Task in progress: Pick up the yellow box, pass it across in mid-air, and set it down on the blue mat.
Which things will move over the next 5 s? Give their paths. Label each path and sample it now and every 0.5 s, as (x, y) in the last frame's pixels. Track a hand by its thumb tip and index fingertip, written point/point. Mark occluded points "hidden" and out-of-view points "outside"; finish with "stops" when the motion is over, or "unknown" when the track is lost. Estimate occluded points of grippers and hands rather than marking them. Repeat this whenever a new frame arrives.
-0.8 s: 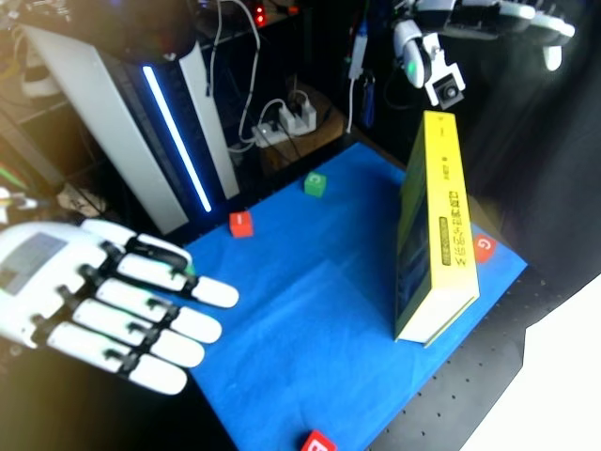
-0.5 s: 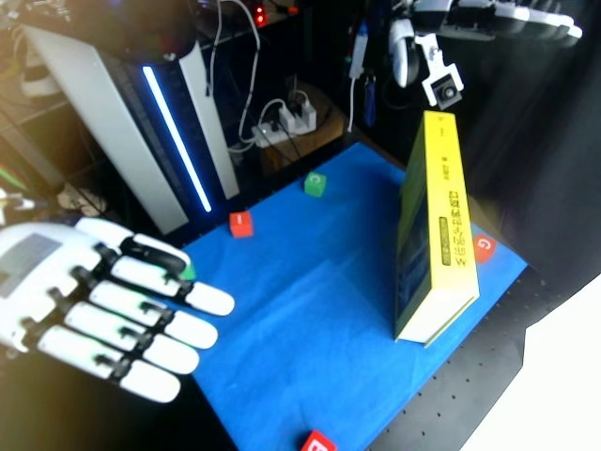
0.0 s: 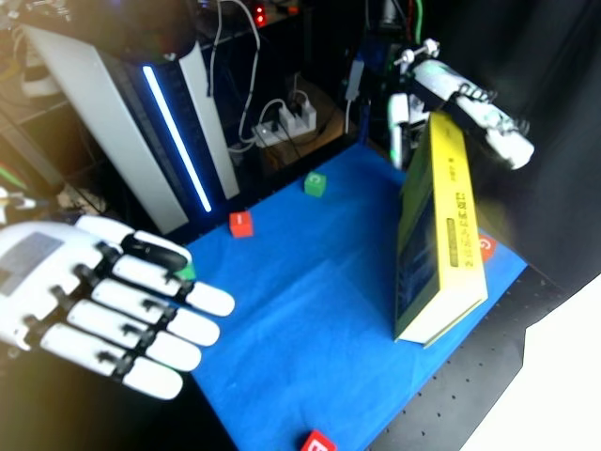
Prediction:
yellow box: (436, 235) (401, 225) (357, 223) (335, 222) (328, 230) (290, 249) (252, 268) (234, 292) (234, 303) (235, 302) (239, 304)
left robot hand: (189, 260)/(233, 305) (190, 259)/(240, 285) (243, 207)/(305, 213) (289, 193)/(352, 196) (277, 233)/(326, 254) (224, 245)/(268, 274) (171, 257)/(209, 294) (155, 284)/(191, 343) (160, 295)/(214, 372) (163, 291)/(230, 365) (175, 293)/(232, 362)
right robot hand: (398, 167)/(519, 163) (388, 163)/(446, 171) (372, 145)/(411, 166) (359, 131)/(390, 160) (362, 129)/(405, 149) (381, 128)/(466, 127) (400, 126)/(526, 106) (413, 125)/(558, 91) (417, 123)/(565, 85) stops

